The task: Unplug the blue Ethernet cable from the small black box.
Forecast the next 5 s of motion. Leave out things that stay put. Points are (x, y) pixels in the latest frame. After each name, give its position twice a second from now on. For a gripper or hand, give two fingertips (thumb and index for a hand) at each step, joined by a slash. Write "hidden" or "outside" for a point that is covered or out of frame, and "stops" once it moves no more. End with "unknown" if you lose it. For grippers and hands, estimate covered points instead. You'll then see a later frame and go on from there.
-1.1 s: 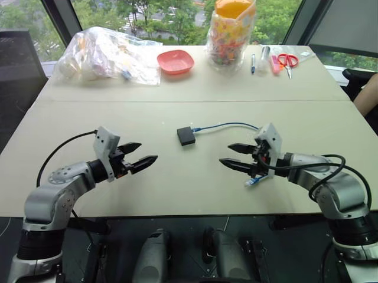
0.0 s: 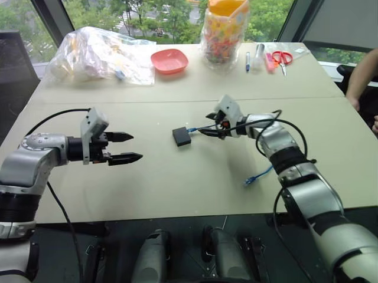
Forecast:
small black box: (181, 137) (180, 121) (177, 102) (176, 89) (178, 89) (179, 90) (182, 93) (184, 95) (180, 95) (178, 98) (192, 107)
blue Ethernet cable: (241, 146) (240, 138) (239, 127) (239, 120) (241, 119) (242, 118) (245, 118) (245, 120) (248, 121) (266, 127) (273, 136)
left gripper: (133, 137)/(143, 156) (144, 122)/(153, 136) (155, 102)/(165, 111) (168, 91)/(177, 97) (174, 92)/(181, 96) (181, 92)/(185, 95) (187, 94)/(189, 96) (189, 96)/(191, 98) (185, 95)/(187, 98) (182, 99)/(185, 103) (195, 107)/(198, 112)
right gripper: (206, 116)/(198, 130) (198, 106)/(193, 117) (194, 90)/(192, 98) (192, 80)/(191, 85) (194, 86)/(189, 89) (195, 91)/(187, 94) (198, 91)/(189, 92) (198, 87)/(193, 89) (205, 83)/(203, 85) (235, 94)/(232, 97) (250, 113)/(237, 115)
human hand on the left: (358, 110)/(354, 112) (364, 108)/(362, 113) (354, 106)/(359, 110) (348, 103)/(357, 109) (349, 104)/(359, 109) (350, 105)/(361, 109) (351, 106)/(364, 110) (350, 106)/(363, 109) (350, 105)/(361, 109) stops
human hand on the right: (375, 117)/(373, 128) (371, 114)/(367, 125) (367, 111)/(363, 123) (365, 110)/(360, 121) (366, 112)/(361, 122) (367, 113)/(362, 123) (369, 114)/(363, 123) (369, 114)/(363, 123) (368, 113)/(362, 122) (369, 113)/(363, 121) (372, 113)/(364, 121)

